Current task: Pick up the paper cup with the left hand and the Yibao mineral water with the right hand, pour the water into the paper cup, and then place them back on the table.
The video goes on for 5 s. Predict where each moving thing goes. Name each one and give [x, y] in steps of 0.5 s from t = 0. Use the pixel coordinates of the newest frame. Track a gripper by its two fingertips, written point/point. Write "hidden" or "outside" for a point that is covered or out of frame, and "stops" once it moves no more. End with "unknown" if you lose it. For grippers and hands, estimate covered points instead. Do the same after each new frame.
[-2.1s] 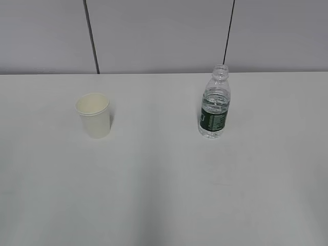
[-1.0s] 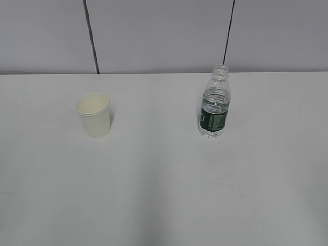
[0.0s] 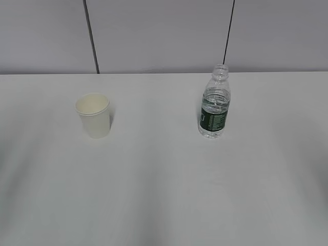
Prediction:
robot's left gripper: outside outside outside outside/[2, 58] [3, 72]/[22, 73] [13, 101]/[32, 102] [48, 119]/[60, 122] [58, 132]/[75, 137] [66, 131]/[92, 139] [80, 117]/[103, 124] [86, 114]/[107, 120]
robot's right gripper: outside outside outside [306, 85]/outside [295, 94]/[327, 88] [287, 101]/[318, 95] [270, 102]/[298, 95] [267, 100]/[294, 92] [265, 96]/[293, 88] stops

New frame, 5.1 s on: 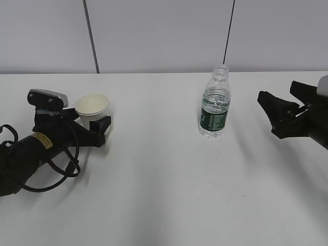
robot's right gripper: [264, 96]/[291, 88] [264, 97]/[291, 88] [254, 116]/[279, 108] [245, 117]/[268, 111] [231, 116]/[251, 110] [213, 113]/[232, 107] [211, 106]/[230, 99] [210, 106]/[228, 98] [206, 110]/[224, 103] [204, 110]/[221, 102] [205, 109]/[220, 102]

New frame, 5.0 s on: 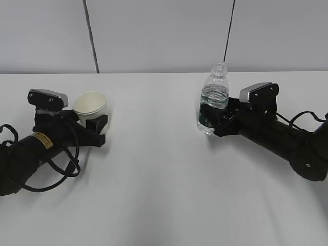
white paper cup: [92, 114] [100, 117] [121, 122] [140, 127] [141, 128] [144, 130] [154, 128] [159, 130] [167, 134] [172, 136] [174, 136]
robot's left gripper: [88, 115]/[104, 119] [96, 117]/[111, 123] [118, 124]/[131, 132] [137, 126]/[150, 135] [138, 127]/[151, 135] [141, 129]/[154, 138] [152, 126]/[163, 136] [157, 128]/[167, 138] [169, 133]/[179, 144] [170, 134]/[179, 145] [173, 134]/[182, 146]
robot's right gripper: [205, 109]/[220, 102] [205, 109]/[220, 102] [204, 111]/[220, 104] [203, 112]/[218, 103] [202, 113]/[215, 104] [204, 113]/[217, 103] [204, 109]/[216, 96] [205, 105]/[216, 90] [205, 106]/[216, 89] stops

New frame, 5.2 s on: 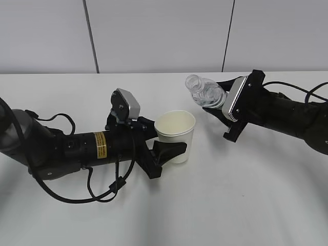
clear water bottle with green label: [213, 96] [213, 92] [214, 91] [214, 93] [214, 93] [214, 92] [214, 90] stops
robot's right gripper: [207, 105]/[216, 87] [208, 106]/[216, 86] [209, 100]/[217, 81] [210, 102]/[216, 81] [211, 102]/[216, 81] [212, 101]/[216, 81] [213, 100]/[217, 79] [214, 95]/[217, 75] stops

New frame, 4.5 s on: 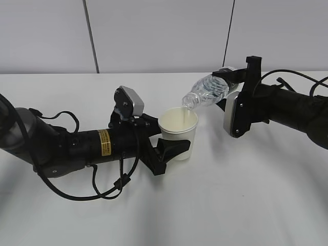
white paper cup: [178, 133] [178, 134] [178, 134] [178, 134] [178, 134] [184, 138] stops
robot's left gripper: [175, 131]/[185, 144] [175, 131]/[186, 144] [175, 131]/[186, 144] [175, 131]/[186, 144] [175, 131]/[186, 144] [181, 135]/[191, 149] stops

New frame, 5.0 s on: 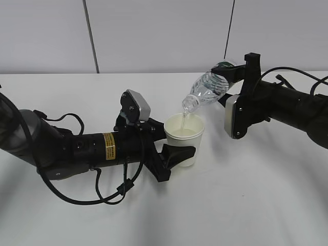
white paper cup: [184, 139] [184, 138] [183, 137] [181, 135] [178, 131] [175, 128] [156, 119] [124, 106] [98, 99] [95, 101] [94, 102]
clear water bottle with green label: [212, 85] [212, 88] [214, 87] [220, 82] [227, 76] [234, 70] [236, 70] [236, 75] [236, 75] [234, 86] [234, 87]
robot's left gripper: [180, 136]/[191, 150] [180, 135]/[190, 149] [180, 134]/[190, 148] [179, 133]/[189, 146] [177, 130]/[188, 142] [173, 127]/[184, 138] [159, 118]/[171, 127] [121, 103]/[134, 110] [96, 97]/[109, 103] [92, 100]/[106, 105] [91, 104]/[104, 109]
robot's right gripper: [215, 90]/[216, 71] [215, 92]/[216, 72] [215, 94]/[218, 74] [219, 88]/[229, 69] [226, 80]/[241, 66] [228, 75]/[245, 68] [227, 80]/[244, 76] [227, 82]/[243, 79] [228, 82]/[244, 79] [226, 92]/[242, 90] [226, 94]/[242, 92]

